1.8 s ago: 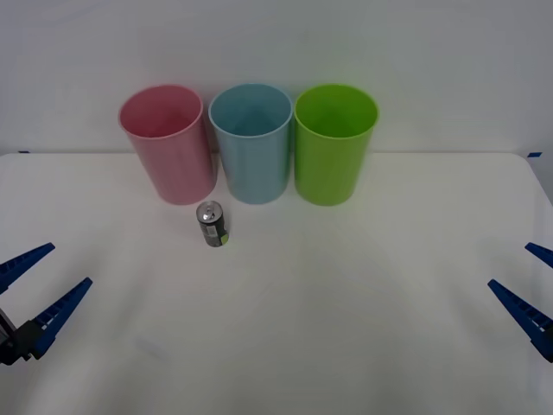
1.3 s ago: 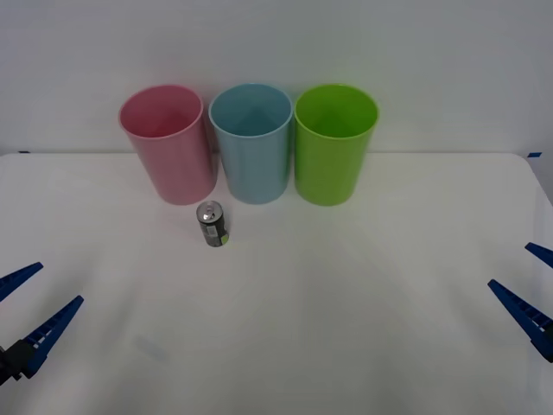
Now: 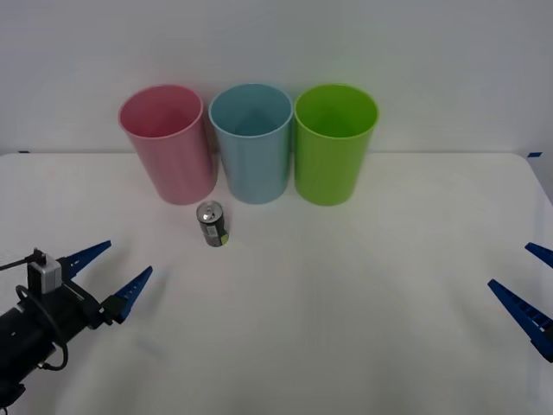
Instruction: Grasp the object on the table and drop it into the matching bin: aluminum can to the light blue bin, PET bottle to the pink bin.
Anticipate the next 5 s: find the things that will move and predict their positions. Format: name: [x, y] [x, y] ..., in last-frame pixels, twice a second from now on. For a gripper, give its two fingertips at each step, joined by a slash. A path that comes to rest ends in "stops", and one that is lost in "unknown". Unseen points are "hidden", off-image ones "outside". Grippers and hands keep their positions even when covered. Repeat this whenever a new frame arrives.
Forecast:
black aluminum can: [213, 224] [213, 224] [213, 224] [213, 224] [213, 224] [212, 224] [208, 225] [195, 229] [157, 235] [119, 202] [100, 130]
robot's left gripper: [147, 266]/[109, 243] [180, 252]/[143, 229] [201, 241]/[166, 218] [223, 232]/[189, 210] [231, 229]/[197, 206] [228, 226]/[202, 209] [216, 218]/[213, 216] [203, 222]/[200, 220] [169, 227]/[166, 224] [125, 202]/[122, 200] [104, 115]/[100, 113]

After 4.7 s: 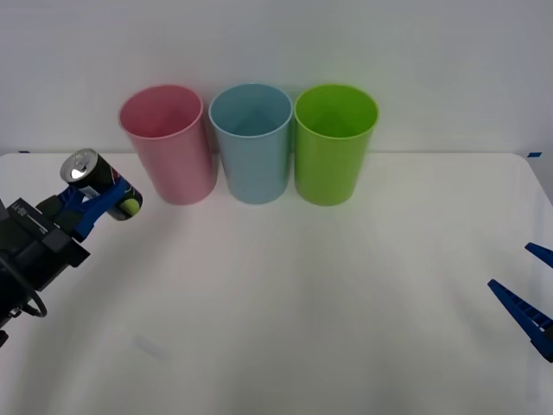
black aluminum can: [102, 184] [103, 88] [178, 51] [215, 39] [233, 41] [245, 100] [257, 150] hidden hidden hidden hidden
robot's left gripper: [114, 170]/[110, 168] [113, 67]/[109, 66] [191, 39]/[187, 38] [226, 28]/[222, 27] [243, 24]/[239, 22] [248, 26]/[240, 22] [267, 35]/[222, 13] [254, 42]/[208, 21] [221, 58]/[177, 38] [155, 97]/[110, 79] [93, 171]/[48, 144]

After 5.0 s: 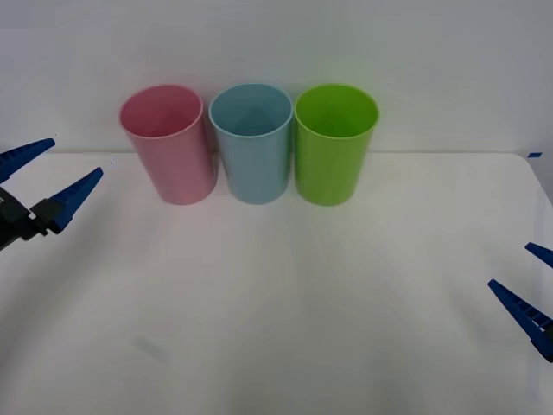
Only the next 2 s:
robot's left gripper: [93, 171]/[48, 144] [27, 252]/outside outside outside [12, 332]/outside

